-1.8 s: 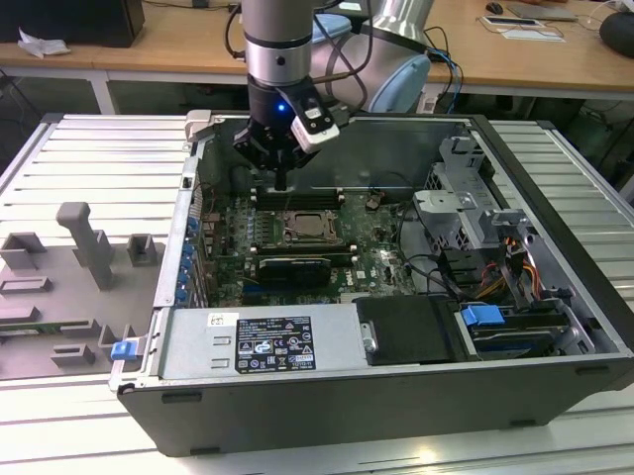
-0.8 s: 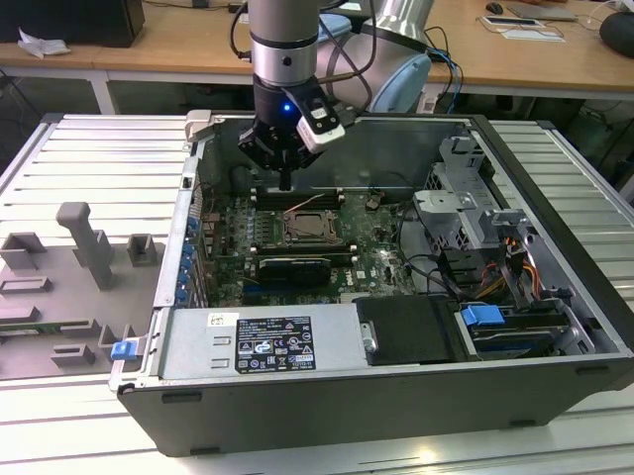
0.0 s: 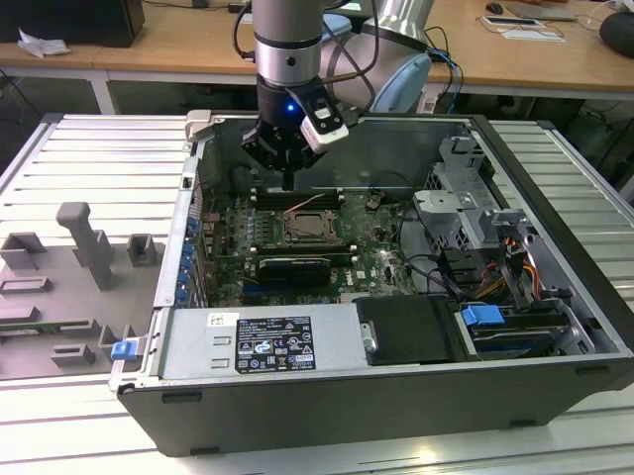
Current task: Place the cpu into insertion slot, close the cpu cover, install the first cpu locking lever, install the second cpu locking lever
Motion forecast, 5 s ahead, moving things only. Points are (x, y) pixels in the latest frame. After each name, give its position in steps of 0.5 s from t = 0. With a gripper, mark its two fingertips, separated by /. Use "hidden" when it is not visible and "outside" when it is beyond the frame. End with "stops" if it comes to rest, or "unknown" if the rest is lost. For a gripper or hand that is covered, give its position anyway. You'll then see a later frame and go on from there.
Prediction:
gripper: (288, 189)/(288, 189) (289, 189)/(289, 189) (290, 190)/(290, 190) (290, 189)/(290, 189) (290, 187)/(290, 187) (290, 191)/(290, 191) (295, 194)/(294, 194) (298, 197)/(298, 197) (303, 199)/(302, 199) (304, 200)/(303, 200) (308, 198)/(308, 198)

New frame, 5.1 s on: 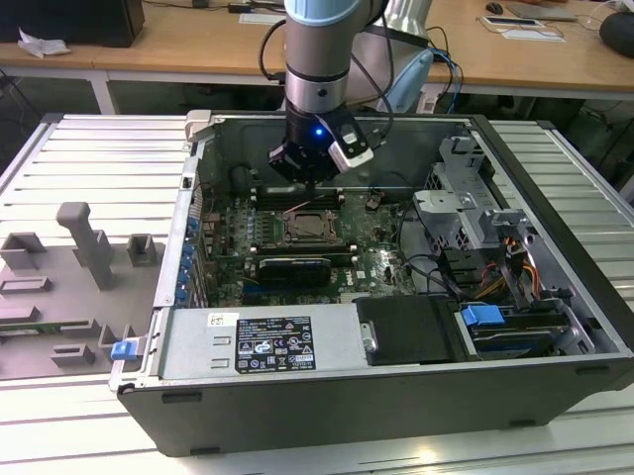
gripper: (309, 198)/(309, 198) (314, 199)/(313, 199) (317, 202)/(316, 202) (317, 204)/(317, 205) (317, 207)/(317, 207) stops

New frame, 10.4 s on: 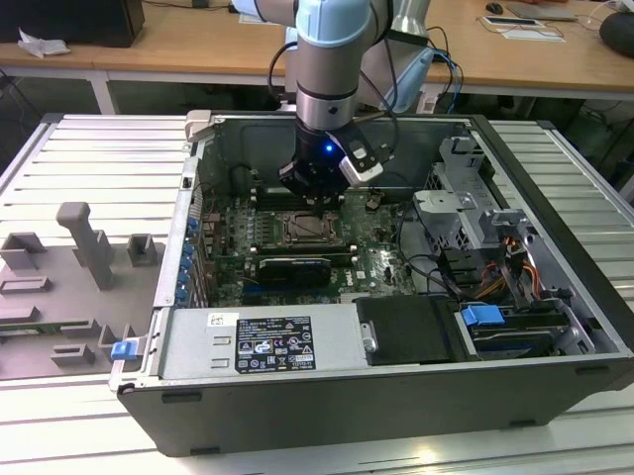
gripper: (317, 215)/(317, 215) (317, 212)/(317, 212) (317, 210)/(317, 210) (318, 204)/(318, 204) (318, 205)/(318, 205) (319, 207)/(318, 207) (319, 208)/(318, 208) (319, 210)/(319, 210) (319, 210)/(319, 210) (320, 202)/(320, 202) (321, 202)/(321, 202)

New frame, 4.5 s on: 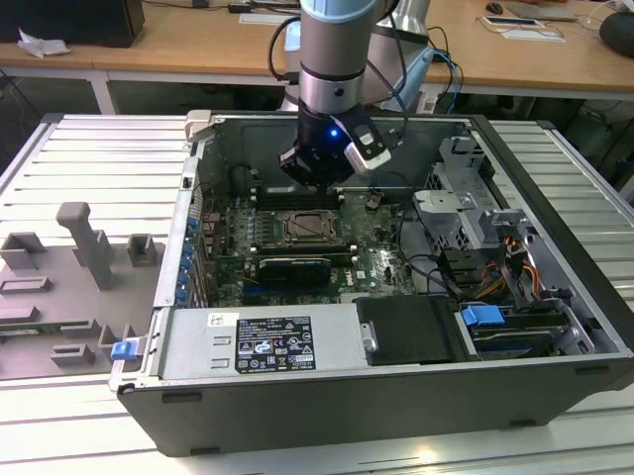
gripper: (320, 202)/(320, 202) (321, 202)/(321, 202) (320, 208)/(319, 208) (321, 217)/(320, 217) (322, 225)/(322, 225) (317, 231)/(317, 231) (302, 235)/(302, 235) (299, 241)/(298, 241) (292, 241)/(292, 241) (292, 244)/(292, 244) (290, 246)/(289, 246)

